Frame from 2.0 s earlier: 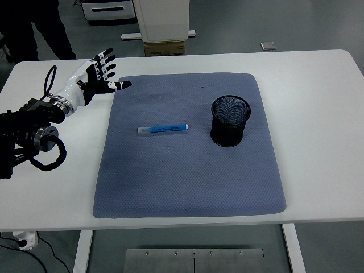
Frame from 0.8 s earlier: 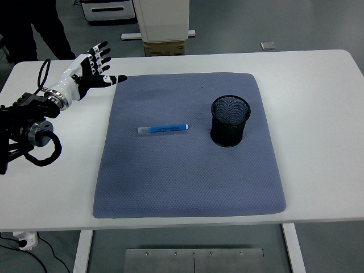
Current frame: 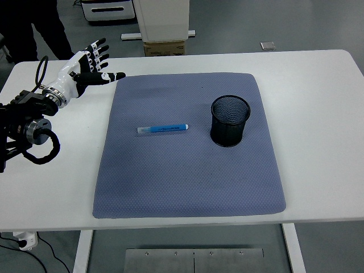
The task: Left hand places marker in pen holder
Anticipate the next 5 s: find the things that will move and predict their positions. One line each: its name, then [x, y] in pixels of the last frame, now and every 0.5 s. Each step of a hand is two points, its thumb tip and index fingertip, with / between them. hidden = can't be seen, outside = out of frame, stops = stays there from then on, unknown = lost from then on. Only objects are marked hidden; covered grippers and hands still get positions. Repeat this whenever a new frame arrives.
black and white robot hand: [125, 75]/[105, 39] [127, 76]/[107, 40] [125, 75]/[106, 36] [128, 77]/[114, 35] [130, 82]/[122, 38] [140, 93]/[137, 48] [149, 104]/[154, 58] [152, 129]/[163, 87] [147, 122]/[159, 80] [142, 122]/[156, 82] [137, 131]/[152, 93]

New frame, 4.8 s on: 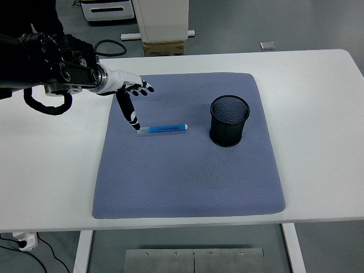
black and white robot hand: [139, 129]/[154, 90] [135, 134]/[150, 96] [134, 137]/[147, 100] [142, 137]/[154, 99] [147, 140]/[158, 102] [146, 141]/[157, 107] [145, 139]/[155, 112] [142, 135]/[152, 116] [139, 133]/[149, 117] [139, 131]/[148, 119] [139, 132]/[147, 121]

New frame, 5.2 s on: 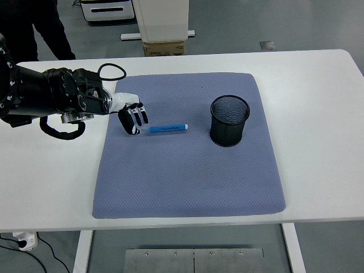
black and white robot hand: [139, 133]/[147, 122] [137, 133]/[145, 123] [138, 132]/[146, 121] [143, 132]/[151, 121] [145, 132]/[153, 121] [146, 133]/[153, 122] [146, 133]/[153, 123] [145, 133]/[152, 125] [144, 133]/[151, 126] [143, 133]/[151, 126] [142, 134]/[149, 130]

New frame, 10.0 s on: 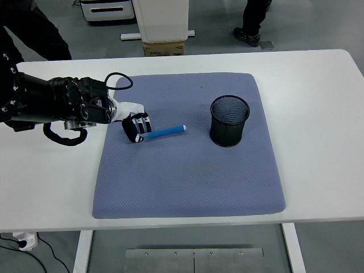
blue marker: [161, 133] [161, 133] [162, 137] [161, 136] [161, 135] [161, 128] [155, 121] [147, 117] [145, 112] [143, 105] [143, 99]
black and white robot hand: [143, 139]/[150, 133] [142, 138]/[149, 133] [142, 138]/[148, 133] [141, 136]/[148, 132] [141, 134]/[148, 130] [141, 126]/[148, 121] [135, 117]/[142, 113] [132, 107]/[138, 104] [133, 99]/[139, 97] [135, 92]/[140, 90] [136, 86]/[141, 83]

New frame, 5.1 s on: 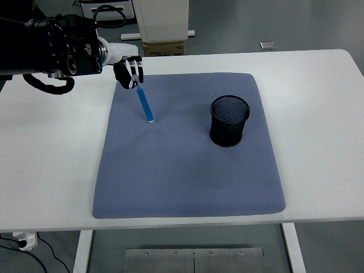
blue marker: [143, 98] [156, 93] [166, 83] [175, 74] [189, 69] [202, 63] [215, 67] [219, 72] [220, 81] [219, 92] [219, 96]
black and white robot hand: [136, 85]/[142, 82] [150, 78]/[155, 75] [159, 68]/[165, 66] [168, 59]/[174, 56] [182, 53]/[188, 50] [194, 46]/[200, 43] [206, 50]/[212, 47] [211, 55]/[217, 52] [211, 64]/[217, 62] [210, 75]/[216, 73] [210, 78]/[216, 76]

